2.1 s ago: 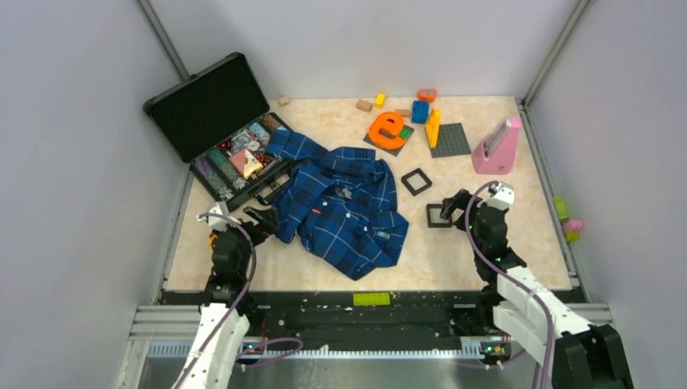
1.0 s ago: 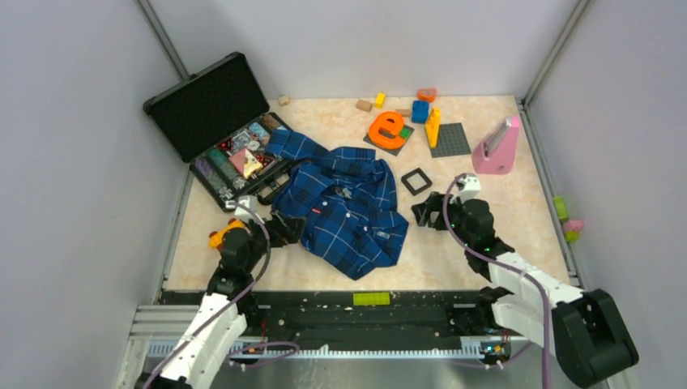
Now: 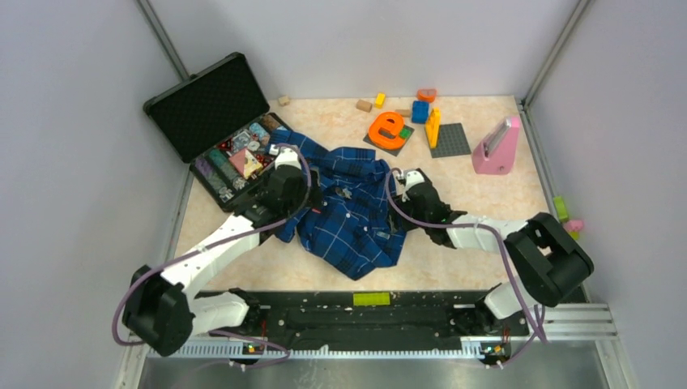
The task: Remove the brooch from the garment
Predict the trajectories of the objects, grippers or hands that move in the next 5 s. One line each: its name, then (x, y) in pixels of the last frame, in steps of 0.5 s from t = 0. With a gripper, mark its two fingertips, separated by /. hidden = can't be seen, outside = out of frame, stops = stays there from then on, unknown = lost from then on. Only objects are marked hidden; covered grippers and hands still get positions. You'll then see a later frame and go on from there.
blue plaid shirt: (341, 206) (343, 208) (346, 217) (350, 226) (354, 229) (355, 230) (354, 230) stops
small gold brooch: (345, 193) (346, 195) (349, 201) (352, 209) (356, 215) (357, 218) stops
robot's left gripper: (289, 193)/(320, 191) (290, 200)/(295, 198) (261, 189)/(261, 189) (241, 189)/(257, 181) (297, 199)/(326, 201) (319, 219)/(348, 217) (319, 228)/(342, 213) (319, 227)/(332, 215) (321, 214)/(321, 214) (326, 213)/(326, 213) (332, 211)/(332, 211)
robot's right gripper: (387, 220)/(402, 215) (402, 212)/(402, 212) (423, 209)/(423, 209) (427, 217)/(427, 217) (412, 229)/(430, 231) (395, 200)/(416, 199) (388, 196)/(403, 194) (393, 196)/(393, 196) (388, 196)/(407, 193) (381, 201)/(392, 199) (385, 176)/(385, 176)

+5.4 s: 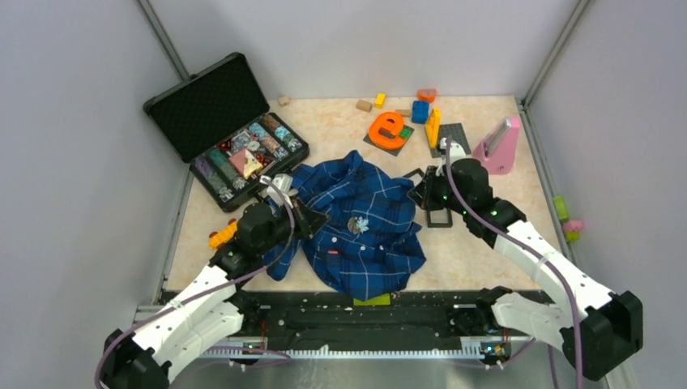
small gold brooch: (361, 225) (358, 226) (355, 227) (351, 230) stops
robot's left gripper: (329, 216)/(329, 216) (328, 237)/(328, 237) (326, 223)/(326, 223) (315, 242)/(327, 242) (321, 232)/(332, 232) (320, 249)/(334, 245) (317, 250)/(332, 241) (324, 250)/(337, 240) (335, 235)/(335, 235) (328, 232)/(337, 226) (328, 242)/(339, 232)
robot's right gripper: (410, 192)/(411, 192) (382, 221)/(399, 216) (353, 229)/(372, 227) (348, 225)/(362, 229) (349, 230)/(356, 235) (356, 239)/(363, 244) (351, 230)/(364, 238) (348, 236)/(361, 244) (352, 237)/(354, 238) (352, 232)/(365, 240) (358, 234)/(372, 242)

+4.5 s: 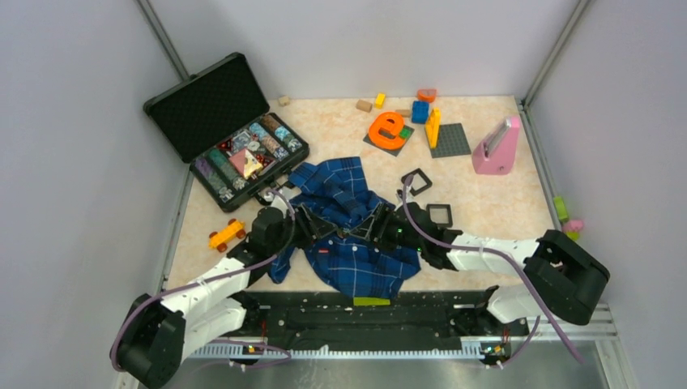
small gold brooch: (346, 231) (347, 232) (348, 236) (349, 236) (356, 227) (353, 225) (354, 228) (354, 228) (354, 228) (355, 230) (361, 219)
robot's left gripper: (328, 232)/(337, 226) (328, 242)/(339, 232) (330, 247)/(341, 237) (339, 240)/(341, 238) (347, 224)/(347, 224) (348, 223)/(348, 223) (350, 223)/(350, 223) (350, 222)/(350, 222) (350, 222)/(350, 222) (348, 224)/(348, 224) (340, 231)/(344, 233)
robot's right gripper: (352, 232)/(365, 240) (359, 234)/(372, 242) (363, 244)/(363, 244) (360, 248)/(360, 248) (368, 250)/(375, 251) (366, 226)/(372, 220) (362, 232)/(366, 225) (361, 233)/(364, 227) (356, 236)/(358, 232) (361, 232)/(361, 232) (372, 226)/(372, 226)

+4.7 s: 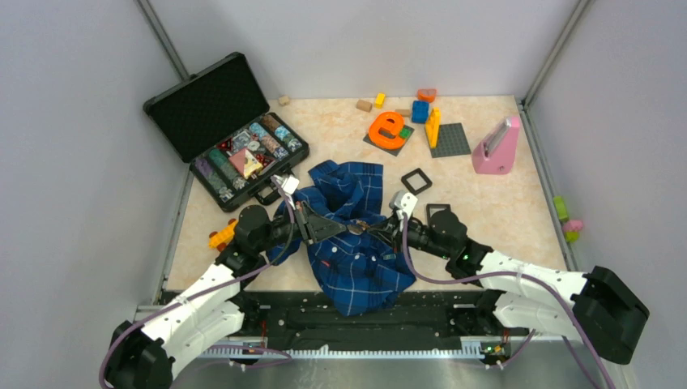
small gold brooch: (360, 225) (363, 215) (364, 211) (363, 212) (363, 214) (365, 215) (367, 216) (369, 217) (371, 222) (371, 227) (371, 230)
robot's left gripper: (345, 227)/(345, 227) (331, 227)/(340, 231) (324, 210)/(340, 225) (340, 200)/(350, 222) (347, 203)/(353, 220) (361, 212)/(366, 238) (362, 210)/(377, 237) (348, 203)/(365, 223) (352, 211)/(369, 242) (361, 211)/(373, 242) (372, 229)/(374, 242)
robot's right gripper: (369, 227)/(369, 227) (372, 221)/(372, 221) (372, 212)/(372, 212) (370, 217)/(370, 217) (373, 219)/(373, 219) (373, 218)/(373, 218) (372, 219)/(372, 219) (377, 221)/(377, 221) (379, 227)/(379, 227) (379, 231)/(379, 231) (378, 233)/(378, 233)

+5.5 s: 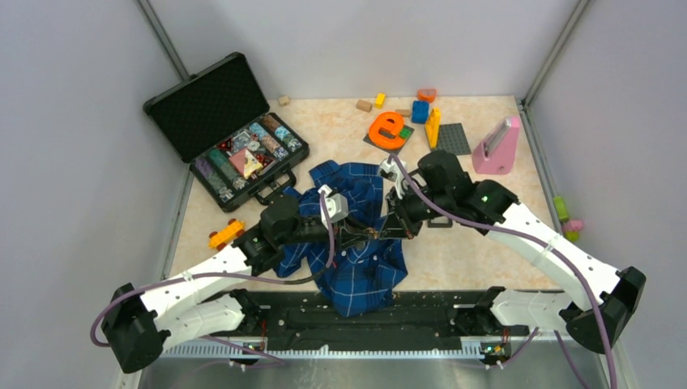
small gold brooch: (371, 232) (369, 225) (366, 215) stops
robot's left gripper: (373, 233)/(374, 236) (372, 228)/(372, 229) (365, 214)/(366, 215) (366, 217)/(366, 218) (364, 215)/(364, 216) (362, 215)/(362, 219) (354, 211)/(357, 222) (359, 212)/(361, 220) (361, 215)/(362, 216) (358, 211)/(360, 216) (347, 201)/(356, 218)
robot's right gripper: (379, 234)/(379, 234) (375, 229)/(378, 224) (378, 218)/(385, 204) (371, 206)/(374, 199) (366, 214)/(369, 205) (365, 212)/(365, 212) stops

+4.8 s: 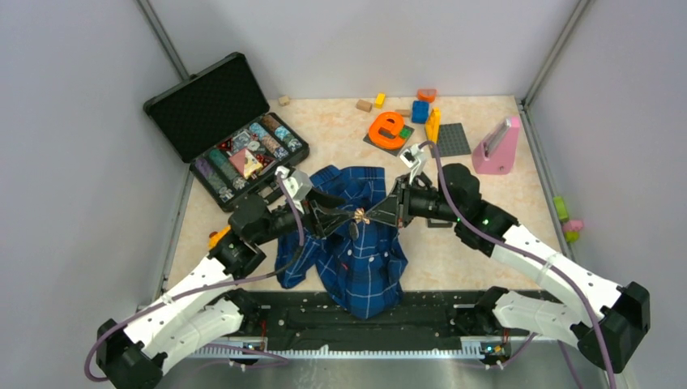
robot's left gripper: (347, 201)/(354, 213) (351, 204)/(359, 222) (350, 206)/(359, 223) (359, 210)/(365, 225) (362, 209)/(369, 230) (368, 218)/(372, 228) (366, 219)/(369, 226) (359, 209)/(368, 228) (367, 210)/(373, 223) (369, 215)/(371, 219) (366, 213)/(368, 217)

